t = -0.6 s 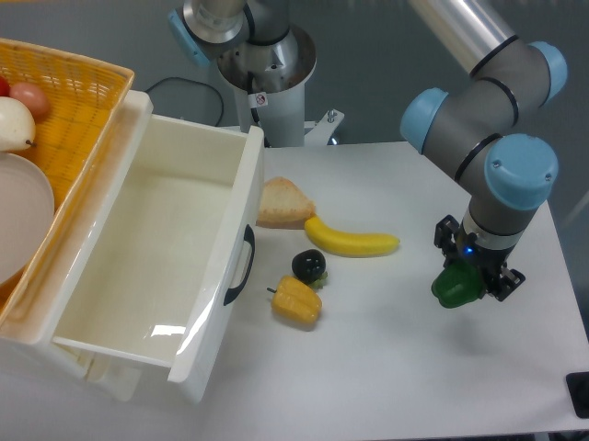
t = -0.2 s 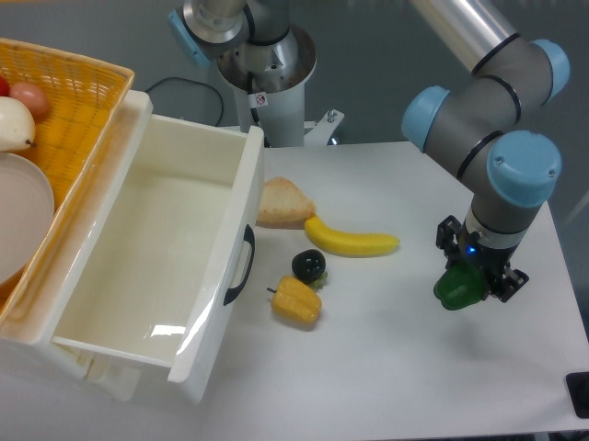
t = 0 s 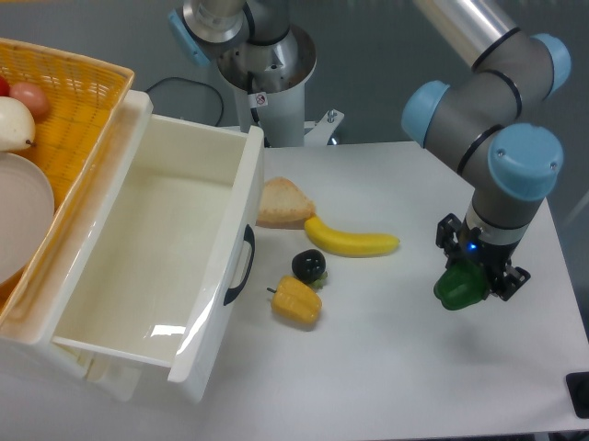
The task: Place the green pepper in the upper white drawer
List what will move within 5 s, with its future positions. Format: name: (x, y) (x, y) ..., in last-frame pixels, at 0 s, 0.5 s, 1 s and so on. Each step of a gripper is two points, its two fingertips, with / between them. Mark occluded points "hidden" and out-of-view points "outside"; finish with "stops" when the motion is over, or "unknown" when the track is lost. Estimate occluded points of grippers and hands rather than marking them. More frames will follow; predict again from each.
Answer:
green bell pepper: (461, 288) (416, 275) (372, 262) (312, 243) (233, 219) (180, 204) (170, 215) (164, 229) (159, 234) (152, 236) (142, 232)
gripper: (480, 292)/(458, 275) (463, 279)/(438, 264) (399, 265)/(372, 250) (341, 250)/(312, 236) (260, 230)/(230, 214) (190, 213)/(163, 195) (183, 226)/(157, 208) (179, 242)/(155, 224) (176, 247)/(150, 228) (185, 253)/(141, 220) (187, 252)/(142, 218)

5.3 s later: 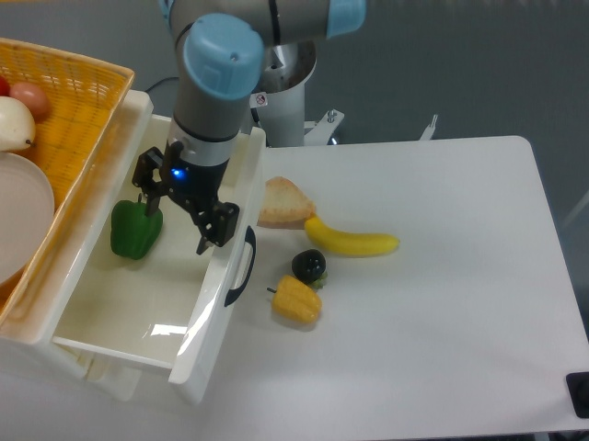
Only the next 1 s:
gripper: (196, 255)/(148, 221) (235, 250)/(177, 220) (323, 254)/(259, 233)

